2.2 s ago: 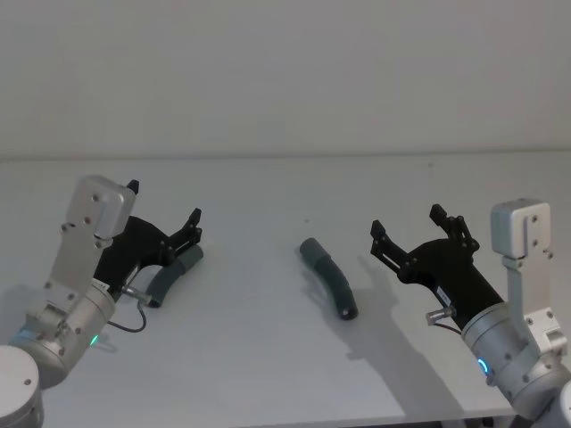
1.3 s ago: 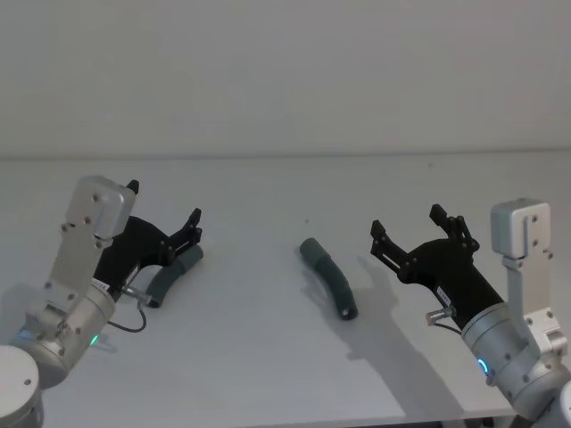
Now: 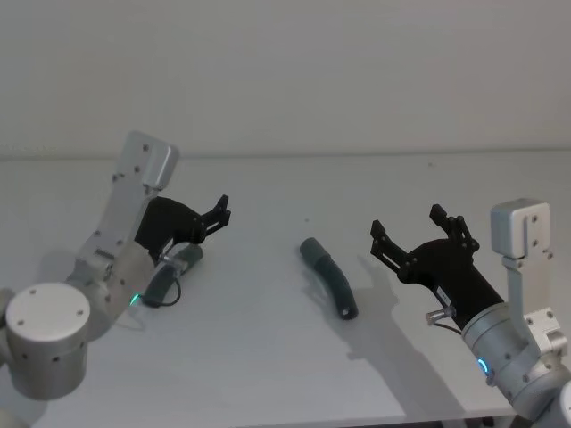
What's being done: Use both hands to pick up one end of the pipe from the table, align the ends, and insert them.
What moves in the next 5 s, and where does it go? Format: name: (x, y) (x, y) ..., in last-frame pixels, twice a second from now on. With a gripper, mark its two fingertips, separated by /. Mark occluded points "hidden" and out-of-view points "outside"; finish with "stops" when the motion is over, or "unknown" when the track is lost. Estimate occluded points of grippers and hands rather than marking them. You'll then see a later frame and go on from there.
robot's left gripper: (168, 175)/(223, 200) (179, 177)/(232, 204) (181, 194)/(232, 224) (164, 215)/(215, 245) (156, 227)/(206, 256) (149, 239)/(198, 266) (147, 242)/(194, 268) (150, 245)/(195, 270) (152, 249)/(196, 274) (159, 250)/(201, 275) (175, 254)/(199, 268)

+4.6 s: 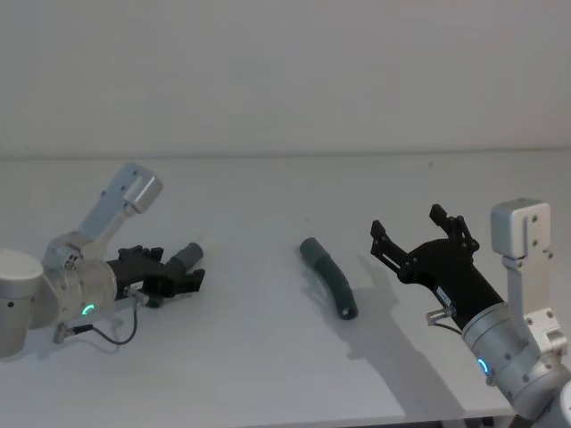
gray hose with white connector: (176, 271) (179, 270) (186, 269) (195, 249) (203, 238) (206, 243) (200, 259) (196, 264) (193, 266) stops
robot's left gripper: (162, 251)/(201, 274) (178, 255)/(198, 267) (189, 256)/(202, 264) (203, 236)/(215, 246) (216, 224)/(226, 236) (225, 231)/(230, 245) (223, 249)/(224, 265) (215, 258)/(216, 274) stops
robot's right gripper: (375, 224)/(433, 207) (375, 224)/(433, 207) (375, 224)/(433, 207) (375, 224)/(433, 207) (375, 224)/(433, 207) (375, 224)/(433, 207) (375, 224)/(433, 207) (375, 224)/(433, 207) (363, 228)/(420, 207) (326, 262)/(380, 231) (314, 280)/(368, 254)

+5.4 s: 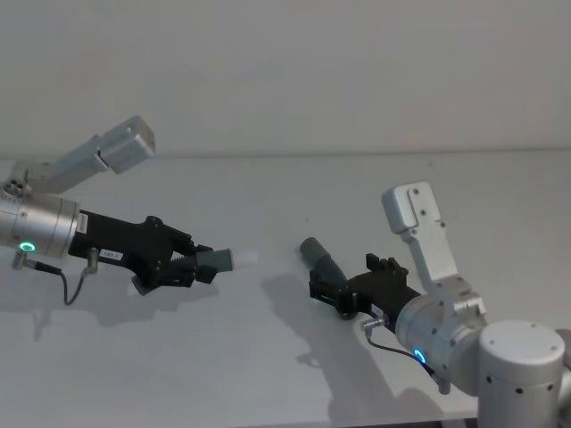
gray hose with open socket: (331, 276) (331, 276) (331, 276) (331, 276) (331, 276) (331, 276) (332, 276) (336, 271) (335, 255) (335, 233) (335, 219)
robot's right gripper: (313, 275)/(367, 256) (312, 278)/(364, 259) (312, 276)/(362, 256) (312, 278)/(361, 260) (313, 278)/(363, 261) (311, 279)/(360, 263) (321, 277)/(350, 267) (329, 277)/(342, 272) (328, 260)/(339, 255) (329, 233)/(340, 225) (331, 214)/(341, 203)

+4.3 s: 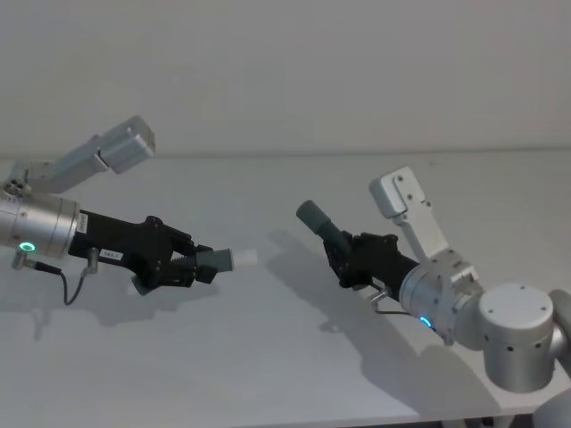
gray hose with open socket: (335, 239) (335, 225) (335, 211) (337, 219) (340, 242) (340, 251) (339, 260) (335, 266) (330, 264) (327, 264) (323, 262)
robot's right gripper: (329, 244)/(340, 237) (331, 221)/(341, 212) (331, 210)/(340, 197) (332, 217)/(338, 201) (338, 247)/(341, 229) (341, 265)/(342, 247) (340, 266)/(340, 249) (337, 269)/(337, 252) (331, 269)/(331, 253) (329, 267)/(329, 251) (324, 266)/(324, 250)

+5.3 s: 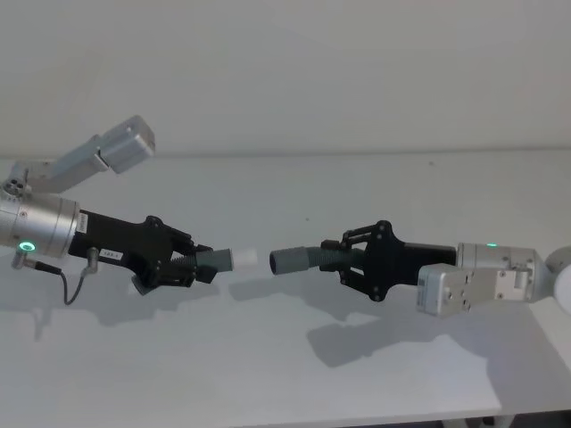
gray hose with open socket: (320, 259) (319, 255) (315, 254) (311, 253) (308, 252) (306, 252) (305, 250) (305, 249) (305, 250) (303, 253) (297, 256)
robot's right gripper: (321, 262)/(322, 247) (319, 258)/(321, 243) (317, 256)/(318, 241) (313, 256)/(314, 241) (309, 256)/(310, 241) (307, 256)/(308, 242) (306, 254)/(307, 240) (306, 253)/(307, 238) (306, 255)/(307, 241) (303, 258)/(304, 243) (300, 261)/(300, 246)

